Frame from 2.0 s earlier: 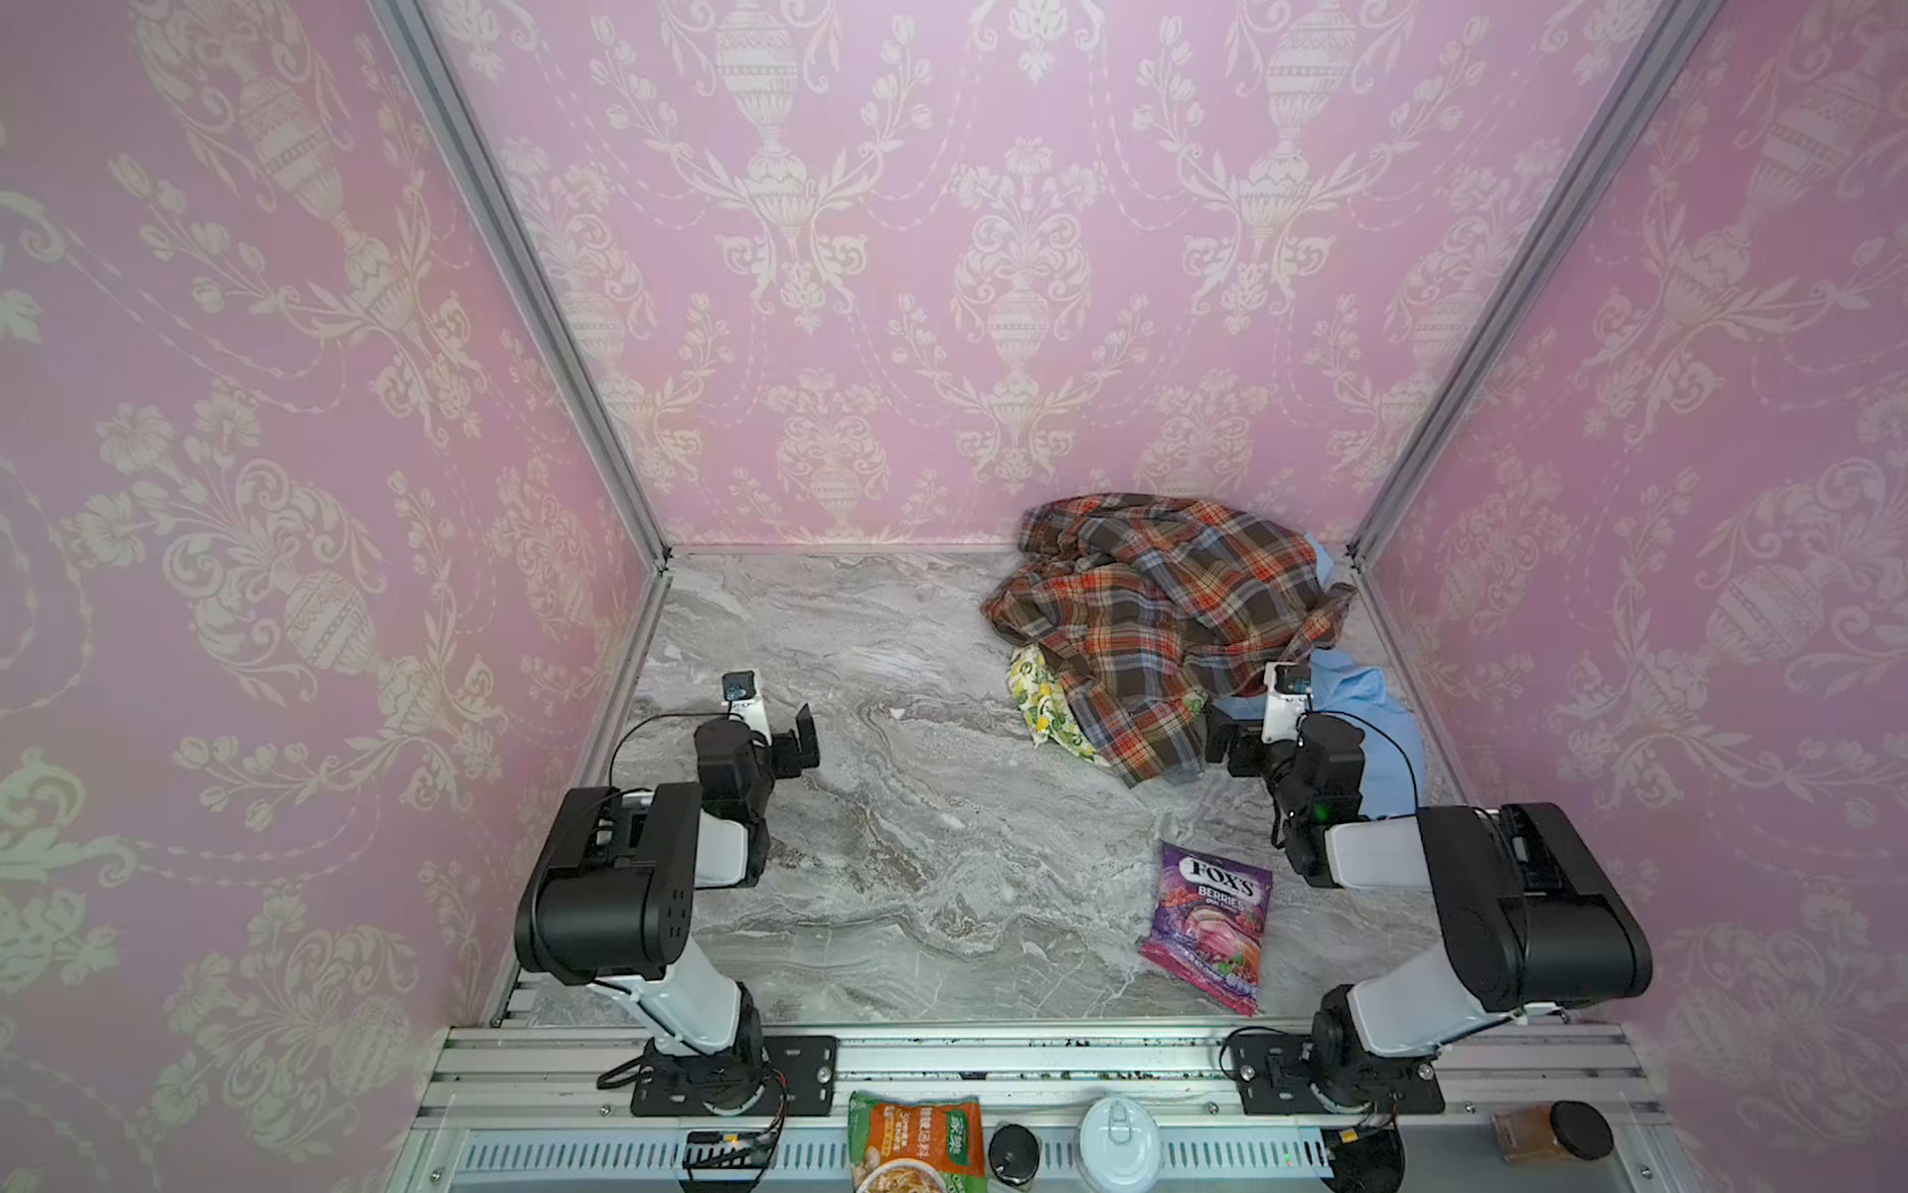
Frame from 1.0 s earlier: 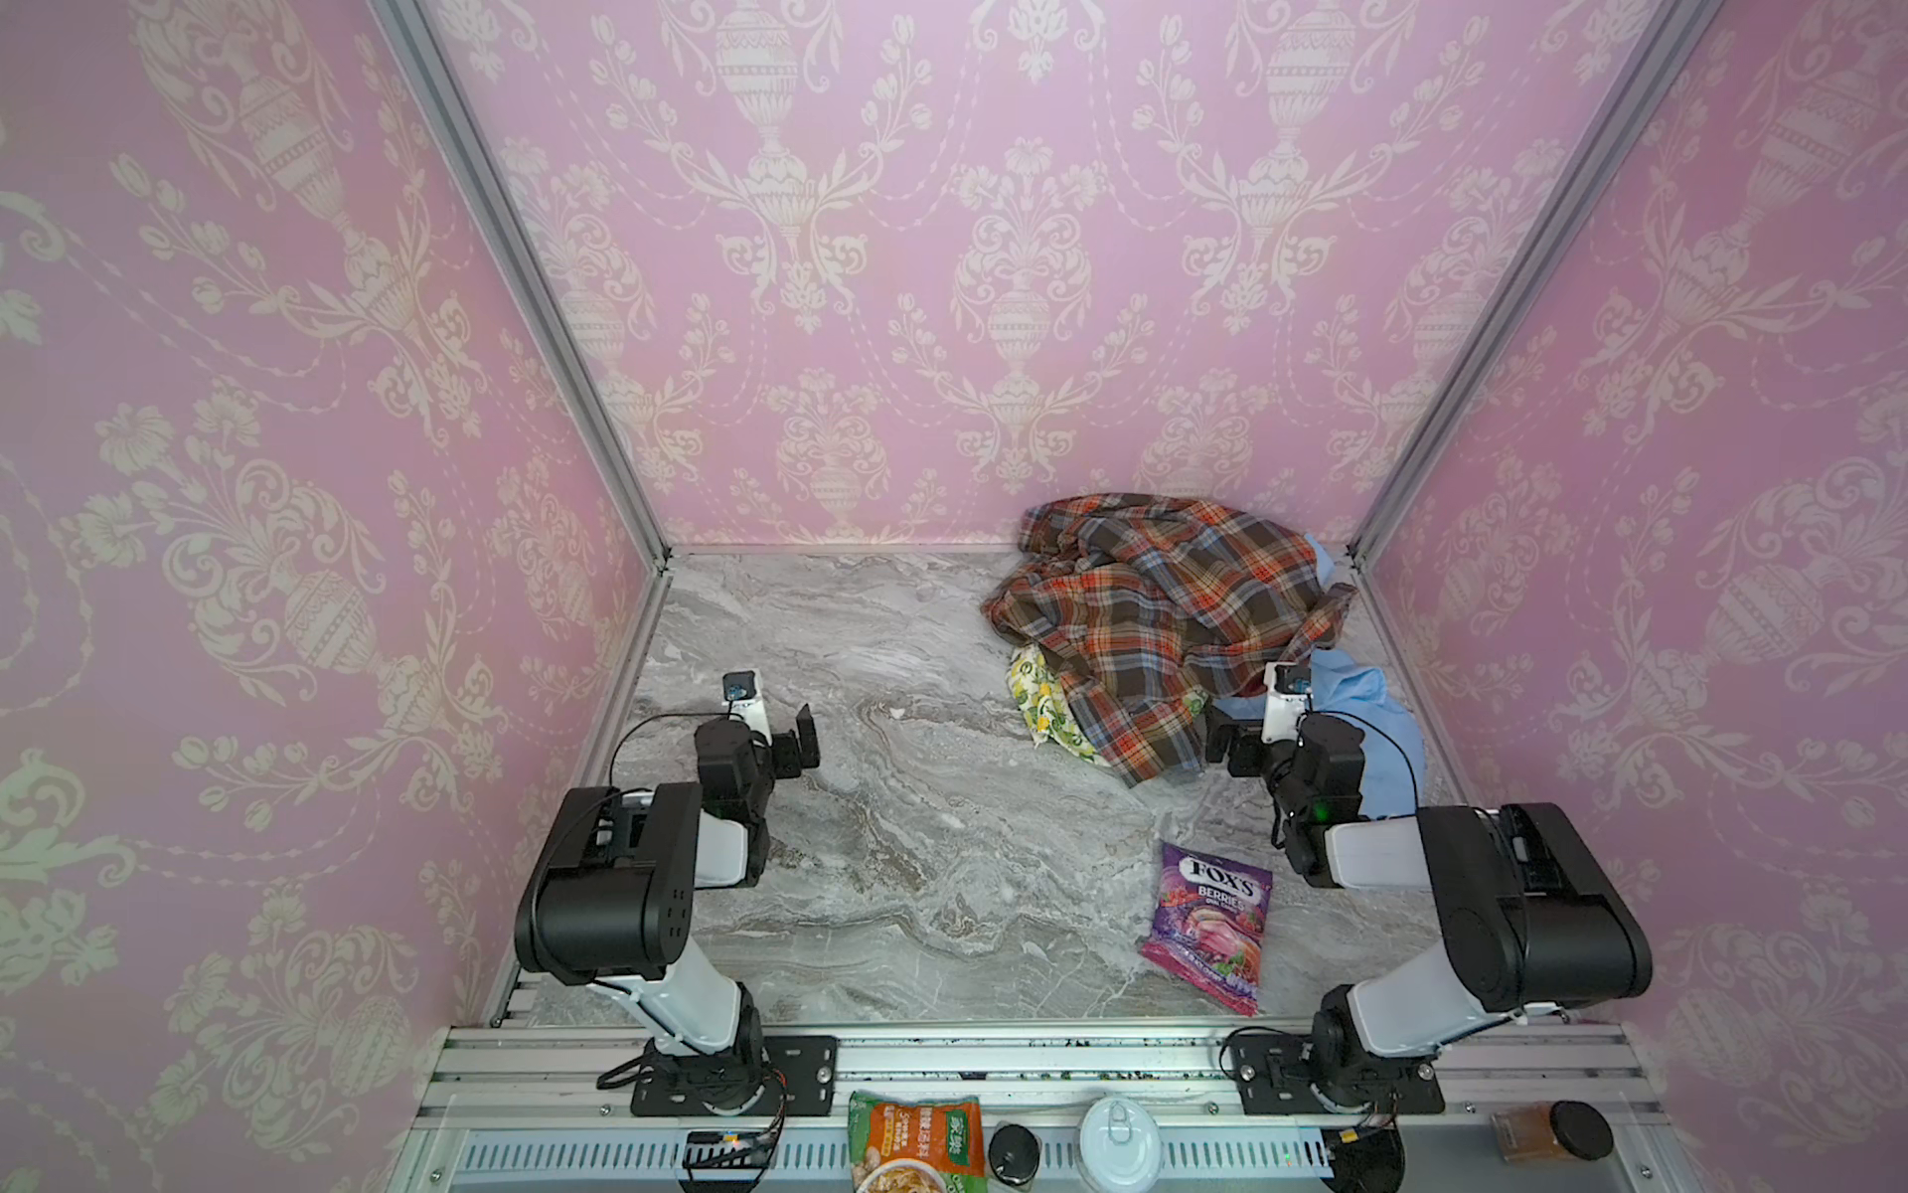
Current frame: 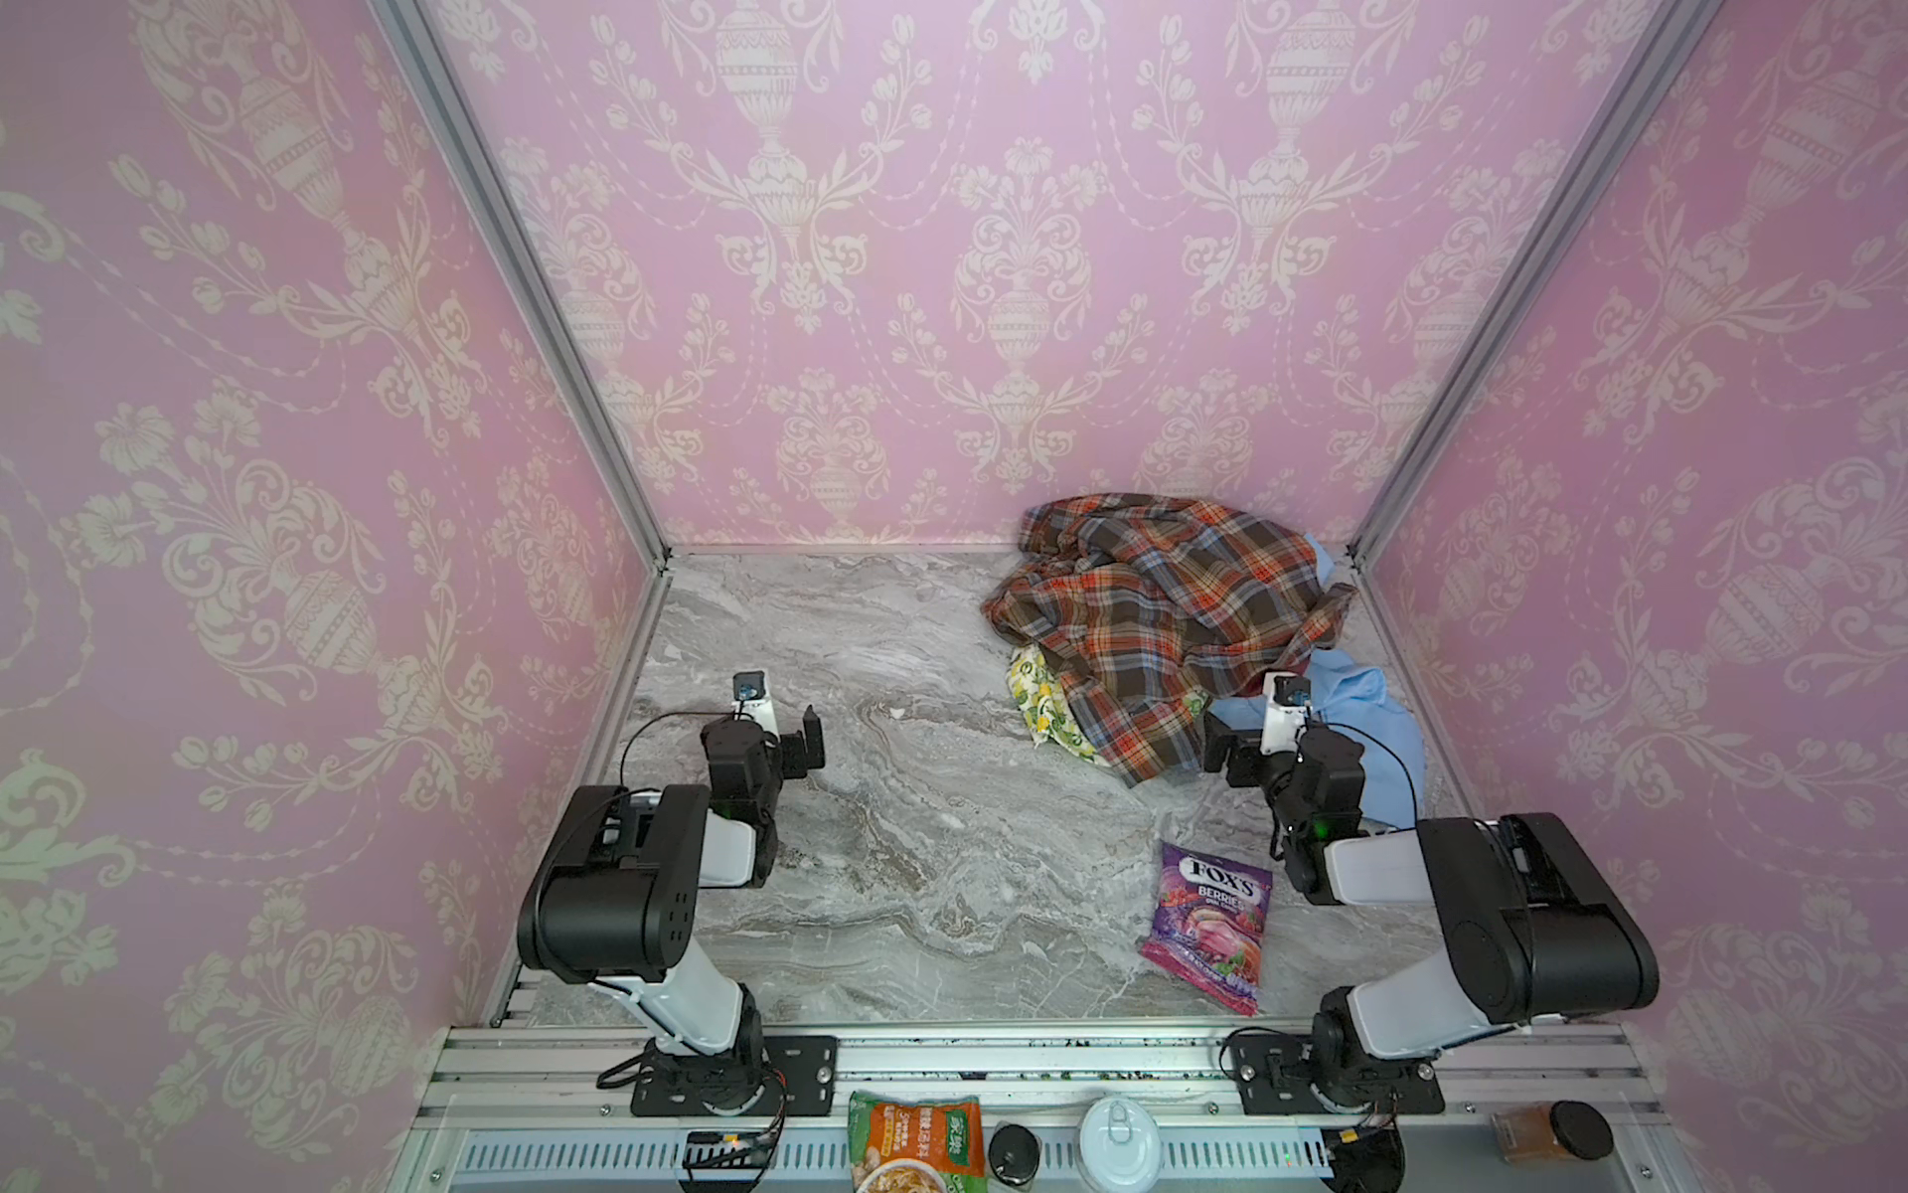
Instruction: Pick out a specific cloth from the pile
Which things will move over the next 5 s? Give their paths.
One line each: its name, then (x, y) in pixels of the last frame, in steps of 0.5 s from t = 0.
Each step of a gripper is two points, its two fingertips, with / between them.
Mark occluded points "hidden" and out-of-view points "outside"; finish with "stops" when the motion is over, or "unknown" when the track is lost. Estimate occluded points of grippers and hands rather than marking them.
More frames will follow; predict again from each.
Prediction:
maroon cloth: hidden hidden hidden hidden hidden (1264, 641) (1264, 641) (1264, 641) (1264, 641) (1267, 619) (1278, 540)
robot's left gripper: (739, 716)/(811, 711) (741, 661)/(816, 656) (839, 650)/(902, 646) (957, 641)/(1018, 657) (1011, 700)/(1064, 750) (1019, 713)/(1068, 770) stops
robot's right gripper: (1207, 714)/(1276, 713) (1248, 693)/(1324, 706) (1271, 639)/(1349, 660) (1238, 647)/(1305, 672) (1238, 696)/(1281, 733) (1261, 704)/(1278, 742) (1247, 697)/(1256, 726) (1255, 673)/(1259, 696) (1253, 673)/(1253, 674) (1286, 599)/(1286, 601) (1320, 446)/(1320, 448)

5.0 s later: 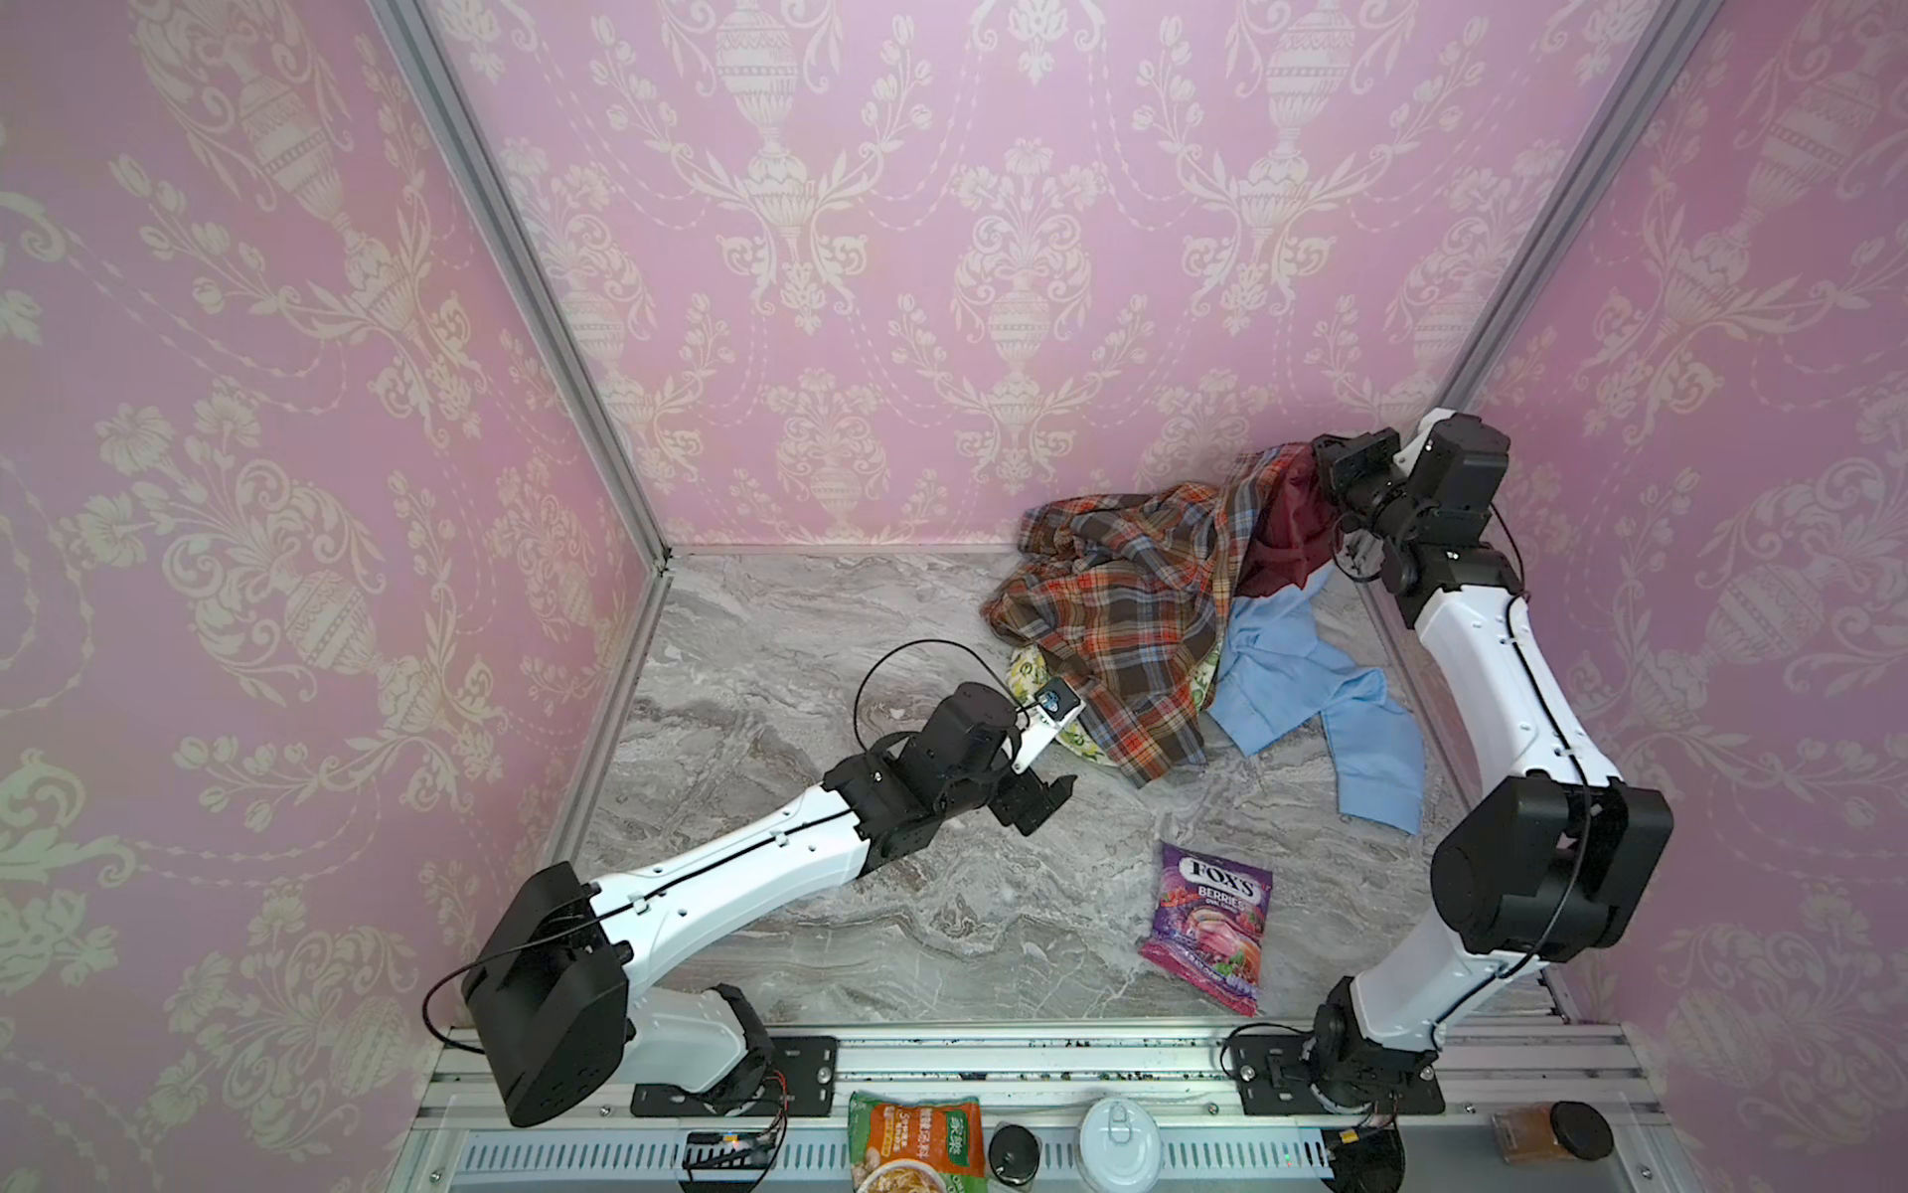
maroon cloth: (1279, 534) (1255, 458) (1225, 471) (1219, 495) (1216, 495) (1210, 510) (1190, 499) (1156, 492) (1087, 459) (1004, 472) (854, 515)
plaid cloth: (1136, 605) (1117, 616) (1109, 629) stops
robot's left gripper: (1020, 717)/(1070, 779) (987, 683)/(1046, 731) (1040, 621)/(1101, 667) (1124, 579)/(1185, 624) (1180, 511)/(1244, 546) (1185, 527)/(1187, 529) (1158, 458)/(1161, 459) (1163, 404)/(1166, 405) (1101, 305)/(1105, 306) (978, 316)/(982, 317) (815, 356)/(820, 357)
robot's right gripper: (1320, 437)/(1320, 439) (1325, 308)/(1326, 310) (1269, 328)/(1270, 329) (1268, 376)/(1269, 378) (1258, 404)/(1259, 406) (1277, 421)/(1278, 423) (1279, 464)/(1280, 466) (1223, 501)/(1237, 515) (1200, 540)/(1237, 562) (1155, 579)/(1199, 586) (1113, 598)/(1159, 596)

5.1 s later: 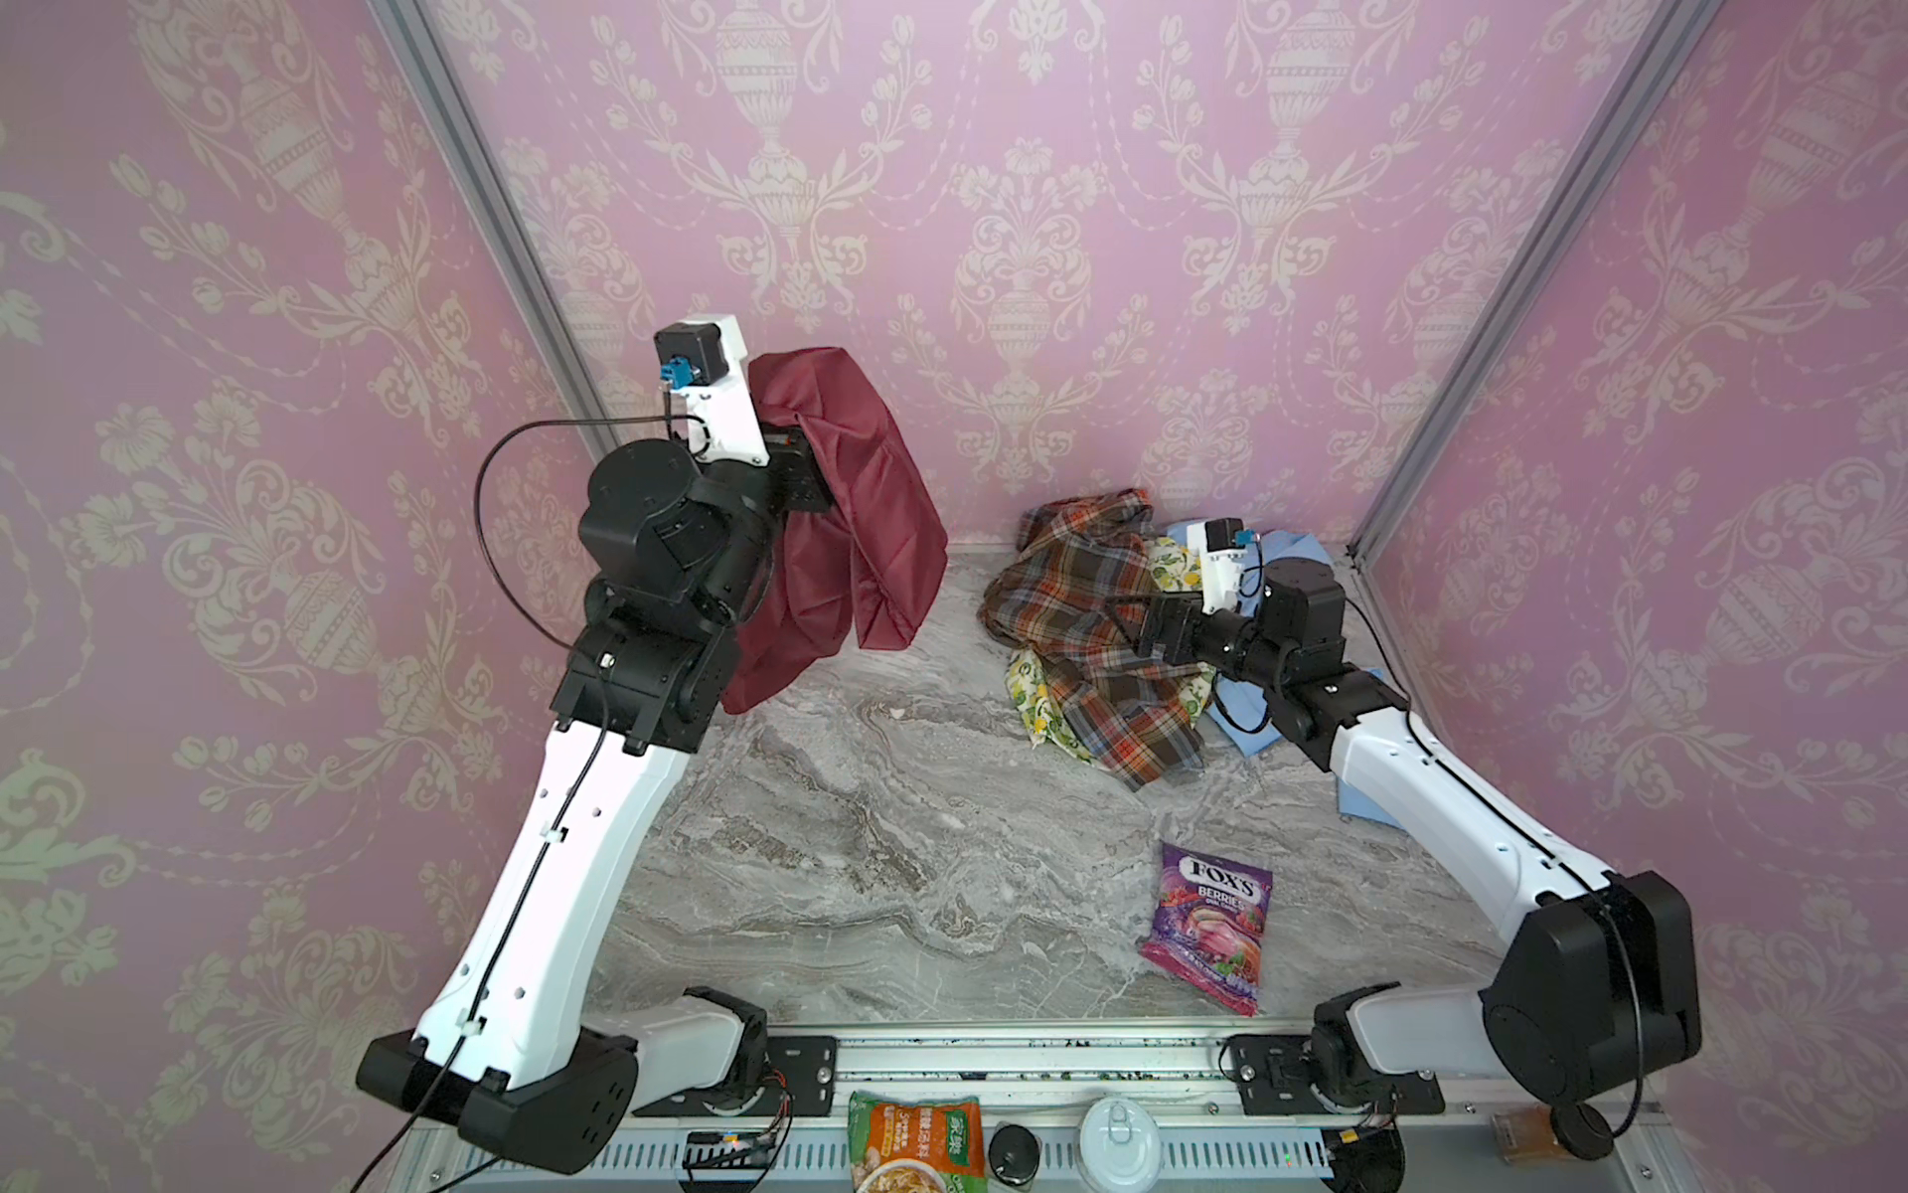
maroon cloth: (820, 525) (777, 647) (750, 669) (744, 683) (744, 718) (740, 729) (757, 703) (769, 669) (767, 647) stops
robot's left gripper: (793, 380)/(798, 380) (719, 481)/(723, 480) (702, 516)/(705, 516) (713, 591)/(715, 589) (696, 695)/(698, 692) (713, 774)/(715, 771) (762, 756)/(763, 753) (771, 713)/(771, 710) (770, 697)/(771, 688) (727, 711)/(739, 668) (724, 707)/(753, 645)
robot's right gripper: (1106, 601)/(1153, 598) (1088, 610)/(1132, 605) (1077, 625)/(1121, 621) (1070, 631)/(1111, 627) (1072, 642)/(1113, 640) (1072, 644)/(1112, 642) (1073, 648)/(1114, 651) (1074, 643)/(1117, 646) stops

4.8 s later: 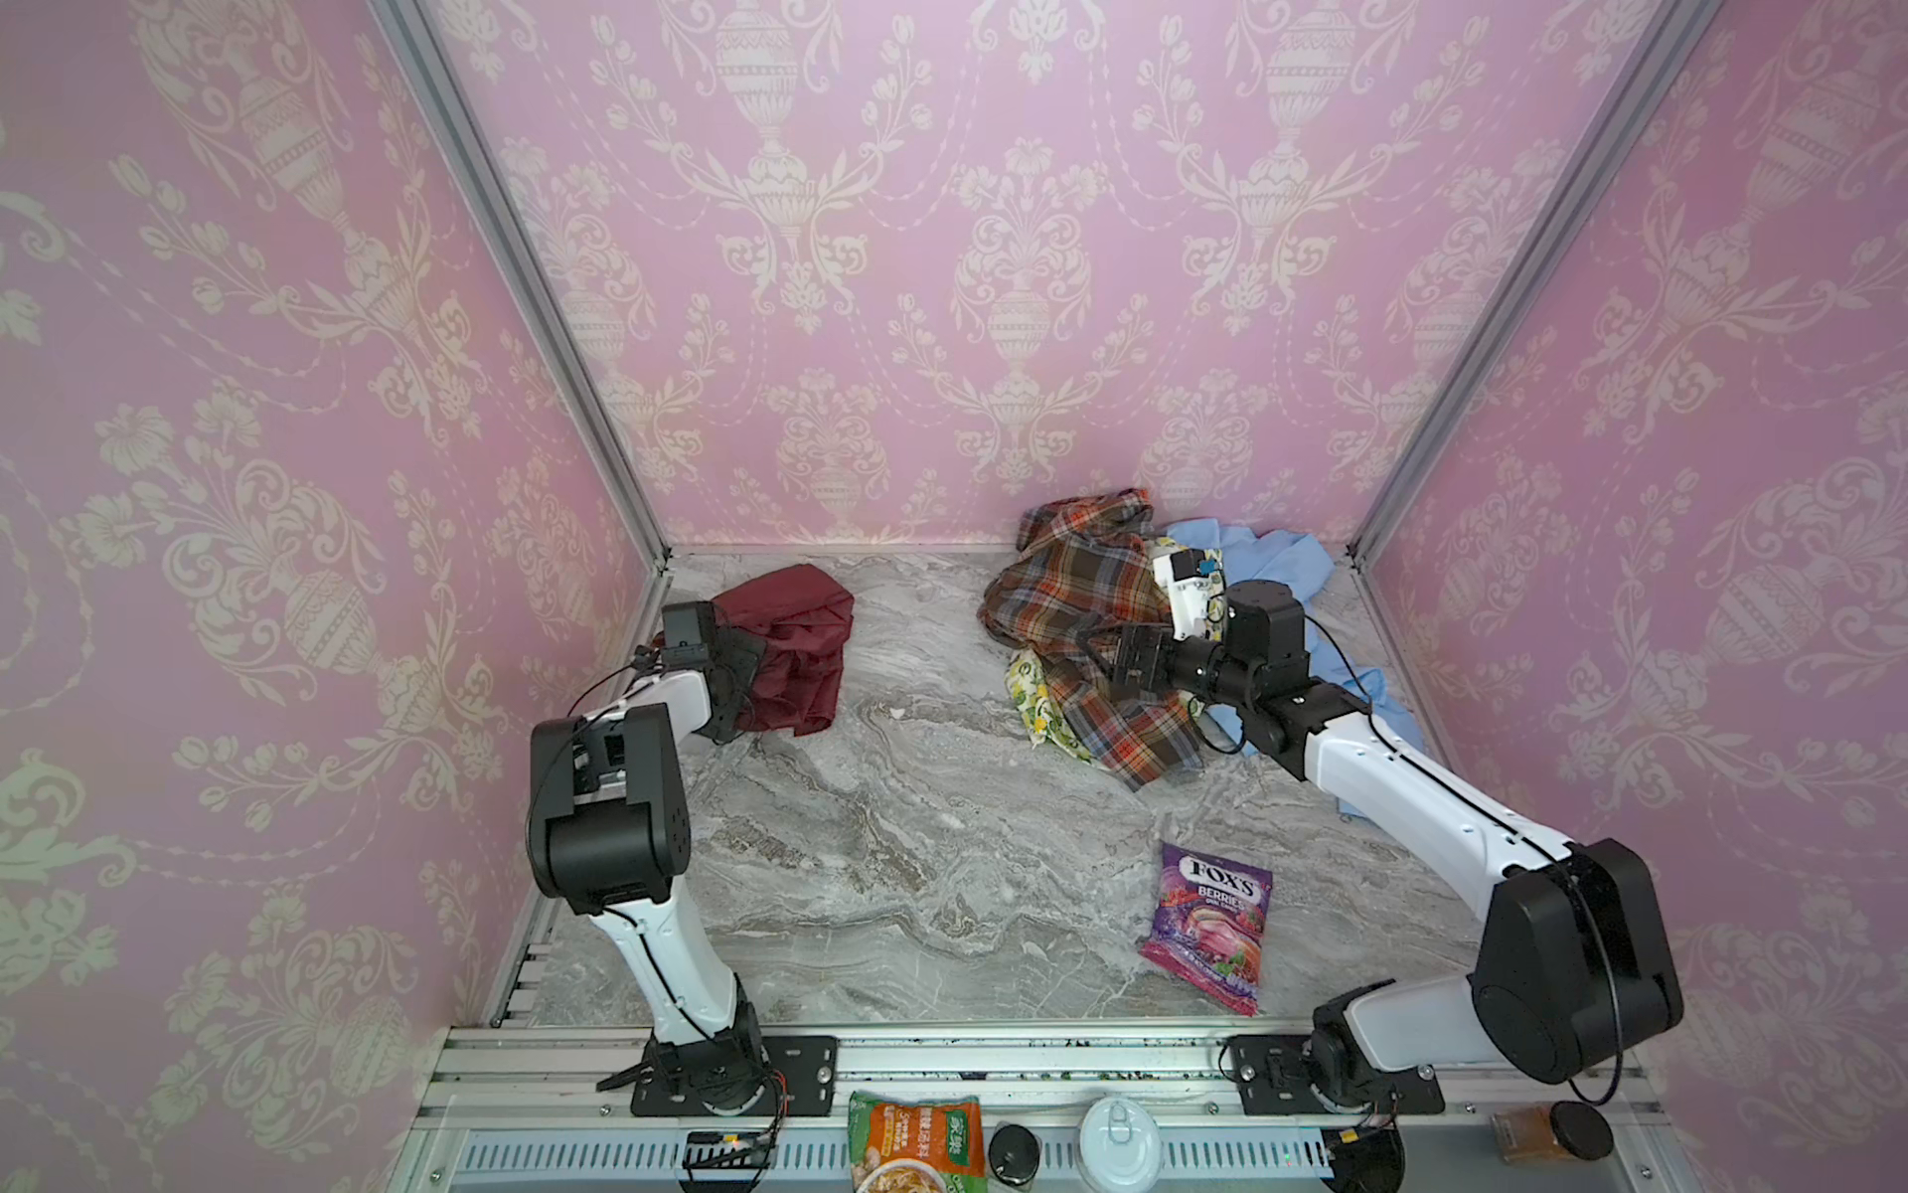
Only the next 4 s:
robot's left gripper: (728, 714)/(751, 651) (723, 710)/(763, 653) (742, 644)/(808, 615) (751, 664)/(827, 656) (744, 706)/(818, 698) (731, 717)/(804, 706) (706, 719)/(779, 705) (726, 724)/(797, 715) (723, 719)/(795, 709)
robot's right gripper: (1078, 637)/(1125, 636) (1080, 649)/(1129, 646) (1112, 648)/(1176, 633) (1191, 663)/(1269, 653) (1203, 691)/(1280, 684) (1212, 703)/(1288, 700) stops

